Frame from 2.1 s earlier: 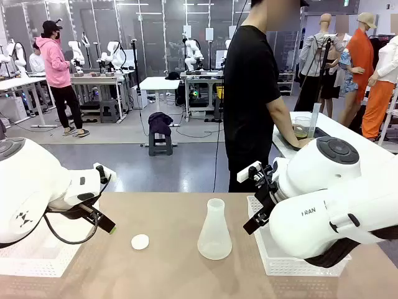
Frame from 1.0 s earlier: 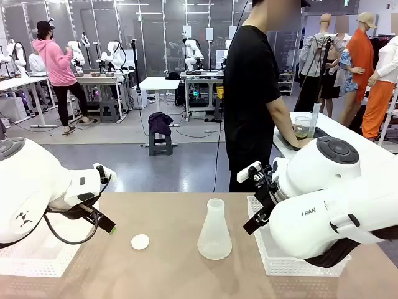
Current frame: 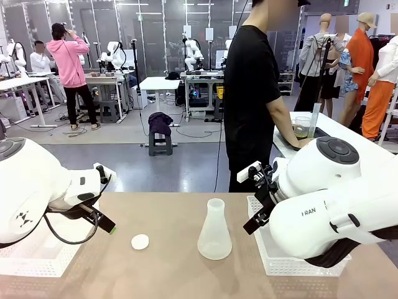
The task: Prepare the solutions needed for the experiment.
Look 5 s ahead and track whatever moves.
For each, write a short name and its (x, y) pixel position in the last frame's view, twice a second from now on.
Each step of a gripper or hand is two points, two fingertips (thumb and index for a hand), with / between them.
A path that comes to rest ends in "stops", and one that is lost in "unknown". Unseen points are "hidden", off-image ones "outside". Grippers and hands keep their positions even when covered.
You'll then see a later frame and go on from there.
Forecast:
plastic graduated cylinder: (313, 123) (313, 123) (313, 123) (313, 123) (313, 123) (313, 123) (313, 123) (313, 123) (313, 123) (304, 116) (270, 115)
hand on the left: (310, 140)/(317, 143) (310, 140)/(317, 143) (310, 140)/(317, 143) (310, 140)/(317, 143) outside outside outside outside outside (304, 119)/(309, 123) (269, 118)/(274, 122)
hand on the right: outside outside outside outside outside outside outside (288, 122)/(295, 122) (291, 120)/(297, 113) (293, 117)/(301, 119) (290, 110)/(298, 113)
robot's left gripper: (112, 230)/(92, 217) (112, 230)/(92, 217) (112, 230)/(92, 217) (108, 225)/(87, 212) (107, 224)/(85, 214) (114, 223)/(92, 218) (113, 207)/(101, 216) (112, 210)/(100, 218) (105, 190)/(104, 210) (90, 170)/(100, 195) (88, 170)/(100, 195)
robot's right gripper: (269, 214)/(248, 230) (269, 214)/(248, 230) (269, 214)/(248, 230) (276, 209)/(253, 222) (277, 206)/(253, 218) (277, 208)/(252, 218) (265, 206)/(240, 208) (264, 206)/(239, 208) (259, 200)/(238, 192) (255, 197)/(243, 178) (246, 199)/(242, 175)

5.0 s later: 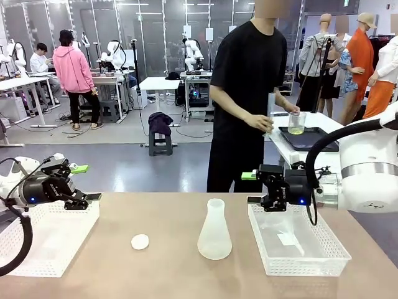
plastic graduated cylinder: (270, 115) (227, 120) (191, 126) (180, 137) (170, 148) (158, 155) (145, 161) (146, 163) (152, 164) (157, 163) (157, 162)
clear plastic beaker: (297, 123) (252, 127) (216, 133) (216, 147) (215, 161) (210, 167) (201, 168) (199, 170) (197, 173) (200, 175) (200, 173)
hand on the left: (269, 118)/(274, 122) (227, 122)/(231, 127) (191, 128)/(195, 133) (183, 140)/(183, 146) (175, 153)/(171, 159) (165, 162)/(159, 168) (152, 167)/(147, 173) (154, 169)/(150, 176) (160, 169)/(155, 178) (165, 168)/(161, 175) (164, 167)/(160, 175)
hand on the right: (290, 110)/(298, 113) (253, 114)/(258, 119) (223, 120)/(226, 127) (223, 132)/(227, 139) (223, 145)/(228, 152) (217, 149)/(223, 157) (208, 149)/(216, 156) (204, 150)/(213, 159) (201, 151)/(211, 162) (204, 154)/(215, 164) (206, 152)/(215, 163)
robot's right gripper: (246, 199)/(242, 175) (249, 199)/(244, 176) (264, 191)/(251, 180) (270, 188)/(257, 189) (272, 187)/(259, 187) (284, 186)/(283, 201) (278, 189)/(287, 204) (278, 188)/(287, 203) (281, 197)/(292, 209) (279, 205)/(292, 214) (281, 211)/(296, 217)

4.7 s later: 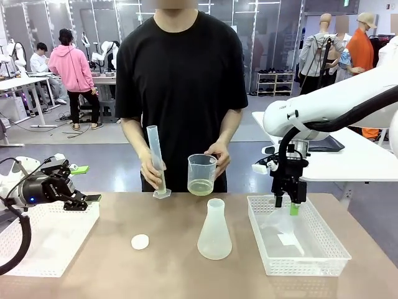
clear plastic funnel: (283, 226) (283, 226) (282, 224) (280, 222) (279, 212) (277, 191) (278, 174) (275, 169) (271, 167) (251, 160) (220, 149)
hand on the right: (205, 153)/(216, 164) (206, 152)/(215, 162) (205, 152)/(213, 162) (205, 152)/(213, 162) (207, 152)/(215, 162) (208, 152)/(215, 162) (208, 152)/(216, 162) (210, 152)/(218, 161) stops
robot's right gripper: (279, 208)/(293, 215) (282, 213)/(295, 218) (284, 216)/(289, 217) (287, 216)/(288, 216) (285, 212)/(286, 212) (281, 187)/(282, 188) (282, 168)/(283, 169) (284, 169)/(285, 170) (283, 168)/(284, 169) (252, 154)/(253, 155) (228, 142)/(229, 144)

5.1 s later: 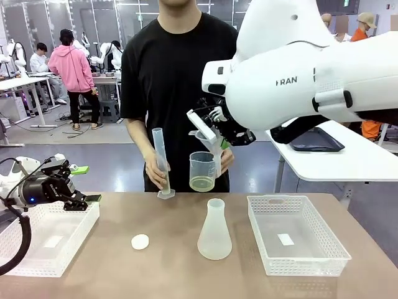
clear plastic funnel: (213, 146) (212, 154) (210, 161) (211, 169) (212, 174) (212, 181) (212, 189) (213, 194) stops
robot's right gripper: (224, 143)/(225, 145) (217, 153)/(218, 155) (216, 161)/(217, 162) (221, 169)/(222, 171) (221, 175)/(222, 176) (220, 179)/(221, 181) (219, 189)/(220, 190) (219, 196)/(220, 197) (220, 195)/(225, 204) (217, 189)/(229, 210) (217, 188)/(229, 211)

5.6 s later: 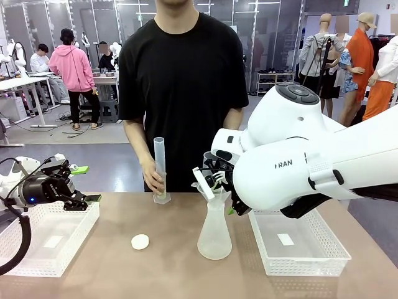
plastic graduated cylinder: (160, 171) (162, 171) (164, 165) (172, 164) (174, 163) (175, 163) (176, 162) (177, 161) (178, 160) (180, 159) (182, 156)
clear plastic beaker: (215, 171) (216, 166) (229, 162) (234, 162) (236, 161) (237, 163) (239, 164) (239, 163) (239, 162) stops
hand on the left: (165, 174)/(163, 181) (166, 175)/(164, 181) (162, 162)/(163, 171) (169, 158)/(168, 171) (170, 155)/(169, 169) (170, 154)/(169, 169) (171, 153)/(169, 167) (172, 151)/(169, 165) (173, 149)/(169, 164) (174, 148)/(170, 163) (175, 147)/(172, 162)
hand on the right: outside outside outside (234, 138)/(243, 143) (234, 139)/(243, 143) (231, 144)/(240, 146) (228, 145)/(237, 147) (228, 145)/(236, 146) (226, 146)/(233, 146) (222, 147)/(228, 146) (220, 146)/(226, 146)
robot's right gripper: (217, 188)/(229, 211) (216, 187)/(229, 211) (225, 169)/(239, 194) (256, 169)/(257, 194) (277, 170)/(270, 180) (279, 174)/(271, 182) (276, 172)/(270, 178) (282, 172)/(282, 162) (275, 179)/(276, 163) (276, 193)/(276, 175) (279, 196)/(280, 176)

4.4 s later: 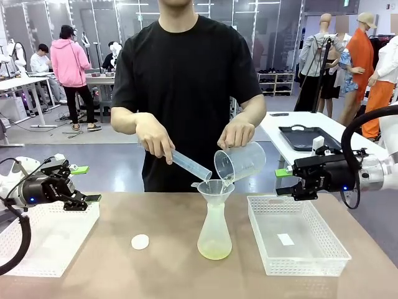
plastic graduated cylinder: (180, 159) (182, 157) (179, 154) (176, 152) (165, 156) (158, 158) (173, 157) (222, 175) (262, 190) (266, 191) (266, 191)
clear plastic beaker: (239, 162) (239, 161) (235, 157) (232, 154) (223, 162) (228, 170) (239, 169) (269, 191) (292, 209) stops
hand on the left: (174, 148)/(170, 163) (176, 146)/(172, 161) (173, 149)/(173, 163) (171, 152)/(174, 165) (164, 157)/(170, 171) (158, 158)/(160, 165) (172, 158)/(175, 163) (221, 174)/(225, 180) (253, 184)/(259, 190) (218, 172)/(225, 173) (163, 182)/(162, 189)
hand on the right: (223, 147)/(229, 146) (218, 148)/(225, 146) (226, 140)/(231, 142) (234, 133)/(238, 138) (231, 141)/(235, 148) (228, 149)/(233, 154) (238, 148)/(243, 153) (265, 169)/(274, 174) (285, 182)/(295, 189) (271, 170)/(279, 178) (237, 172)/(241, 179)
robot's right gripper: (276, 192)/(276, 174) (279, 196)/(279, 176) (279, 195)/(279, 175) (279, 195)/(279, 175) (279, 195)/(279, 175) (279, 195)/(279, 175) (277, 192)/(276, 172) (275, 188)/(268, 168) (272, 187)/(266, 167) (265, 181)/(250, 163) (266, 180)/(249, 163)

